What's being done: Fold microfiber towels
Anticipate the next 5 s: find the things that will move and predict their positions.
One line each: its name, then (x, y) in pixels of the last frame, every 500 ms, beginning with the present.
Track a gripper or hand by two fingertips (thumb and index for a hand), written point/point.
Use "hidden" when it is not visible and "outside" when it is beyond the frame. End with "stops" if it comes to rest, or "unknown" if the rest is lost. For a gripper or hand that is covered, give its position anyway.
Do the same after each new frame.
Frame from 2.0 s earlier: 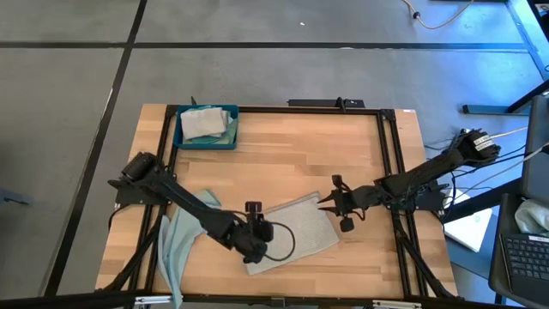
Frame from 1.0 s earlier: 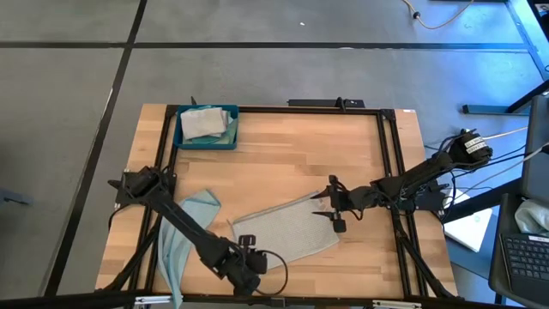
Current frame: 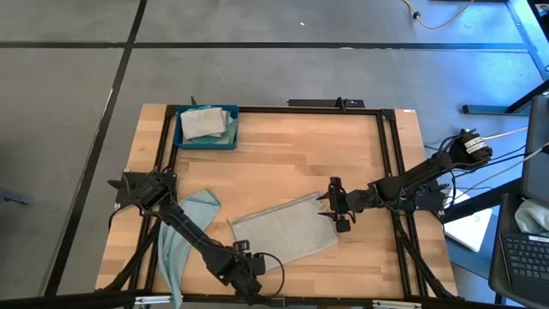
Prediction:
robot's left gripper: (251, 268)/(252, 279) (251, 266)/(253, 277) (251, 267)/(251, 271) (249, 273)/(249, 273) (263, 245)/(263, 245) (268, 233)/(268, 233) (270, 233)/(270, 233) (268, 234)/(268, 234) (269, 243)/(269, 243) stops
robot's right gripper: (318, 214)/(316, 201) (318, 215)/(316, 202) (318, 215)/(316, 202) (316, 226)/(312, 213) (317, 233)/(312, 220) (292, 246)/(288, 232) (278, 241)/(278, 227) (271, 245)/(271, 232) (271, 250)/(271, 235) (273, 250)/(272, 236) (278, 259)/(276, 244)

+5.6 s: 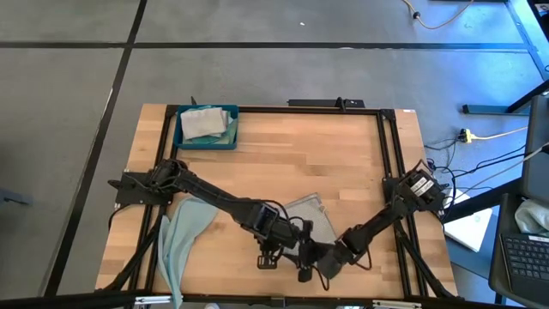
grey microfiber towel: (288, 228) (288, 228) (288, 228) (288, 228) (290, 228) (293, 228) (299, 228) (308, 228) (317, 229) (326, 230) (335, 230)
robot's left gripper: (274, 246)/(274, 246) (273, 245)/(273, 245) (275, 245)/(275, 245) (275, 246)/(275, 247) (270, 225)/(270, 227) (261, 227)/(261, 227) (252, 224)/(252, 226) (254, 215)/(255, 216) stops
robot's right gripper: (281, 254)/(282, 239) (278, 257)/(281, 242) (274, 247)/(277, 233) (276, 243)/(276, 242) (276, 247)/(276, 246) (273, 238)/(274, 237) (295, 234)/(295, 233) (319, 230)/(320, 229) (333, 231)/(334, 230) (347, 229)/(347, 229) (354, 234)/(358, 230)

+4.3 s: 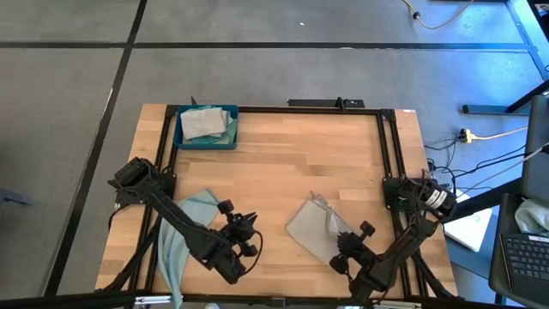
grey microfiber towel: (322, 230) (333, 230) (339, 230) (338, 230) (338, 230) (338, 231) (338, 234) (339, 237) stops
robot's left gripper: (256, 213)/(256, 215) (257, 214)/(258, 216) (258, 213)/(259, 214) (259, 214)/(260, 216) (301, 233)/(300, 235) (321, 227)/(320, 229) (319, 223)/(318, 224) (316, 247)/(315, 249) (313, 250)/(312, 252) (312, 250)/(307, 254) (310, 248)/(305, 253)
robot's right gripper: (338, 233)/(338, 232) (350, 235)/(352, 233) (363, 233)/(370, 228) (360, 239)/(365, 232) (349, 266)/(351, 257) (342, 264)/(344, 255) (341, 270)/(343, 261) (346, 277)/(348, 267) (350, 280)/(350, 263) (351, 276)/(350, 262) (350, 273)/(350, 271)

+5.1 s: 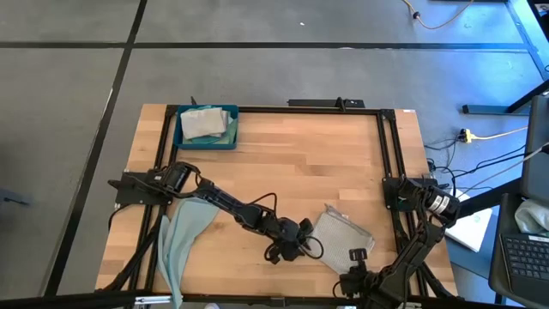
grey microfiber towel: (340, 240) (330, 236) (325, 233) (326, 232) (323, 232) (307, 221) (288, 207) (252, 201) (230, 180) (219, 150) (212, 133)
robot's left gripper: (309, 251)/(304, 255) (311, 253)/(306, 257) (310, 243)/(305, 247) (310, 234)/(306, 239) (309, 227)/(305, 231) (298, 214)/(298, 214) (270, 197)/(270, 197) (235, 190)/(235, 190) (210, 168)/(210, 168) (195, 139)/(195, 139) (189, 120)/(189, 120)
robot's right gripper: (349, 273)/(349, 272) (334, 259)/(334, 258) (327, 258)/(327, 257) (327, 253)/(327, 253) (328, 244)/(328, 244) (328, 239)/(328, 238) (309, 211)/(309, 210) (275, 199)/(274, 199) (243, 179)/(243, 178) (233, 142)/(233, 141) (229, 128)/(229, 127)

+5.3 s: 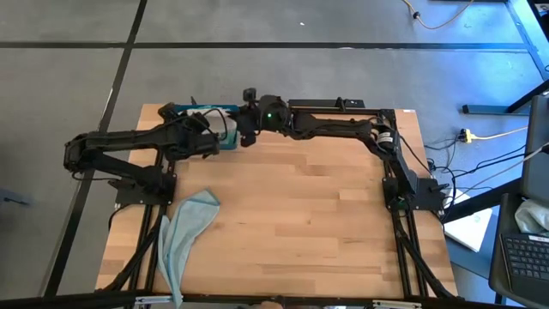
hand on the right: (256, 307)/(264, 302) outside (260, 307)/(272, 301) (257, 304)/(267, 298) (251, 300)/(258, 292) (252, 296)/(258, 288) (263, 303)/(271, 299) outside outside outside outside
robot's left gripper: (185, 112)/(185, 112) (198, 142)/(198, 142) (197, 133)/(197, 133) (184, 123)/(185, 124) (181, 123)/(183, 125) (178, 121)/(180, 123) (205, 131)/(206, 133) (237, 143)/(237, 145) (243, 134)/(243, 136) (228, 132)/(229, 134) (234, 134)/(235, 136)
robot's right gripper: (227, 112)/(227, 111) (238, 143)/(238, 142) (236, 129)/(236, 128) (234, 123)/(234, 122) (233, 123)/(233, 121) (236, 114)/(235, 105) (244, 111)/(244, 101) (268, 141)/(266, 131) (278, 150)/(276, 140) stops

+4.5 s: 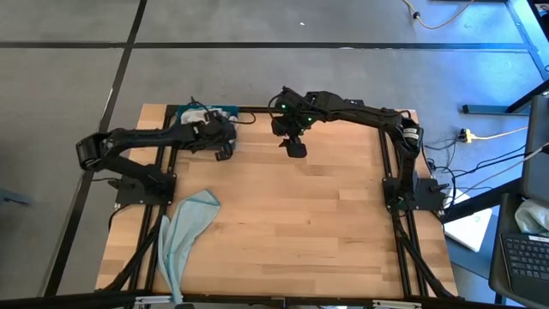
robot's left gripper: (228, 132)/(229, 134) (234, 134)/(235, 136) (227, 129)/(228, 131) (216, 122)/(217, 124) (214, 117)/(215, 119) (233, 120)/(234, 122) (234, 122)/(235, 124) (228, 105)/(229, 107) (237, 103)/(238, 105) (237, 115)/(238, 117) (229, 106)/(230, 108)
robot's right gripper: (280, 147)/(278, 137) (280, 149)/(278, 139) (279, 151)/(277, 141) (279, 152)/(276, 142) (280, 154)/(277, 144) (279, 158)/(275, 148) (279, 158)/(275, 148) (282, 164)/(278, 155) (277, 172)/(272, 163) (279, 183)/(274, 175) (280, 183)/(275, 175)

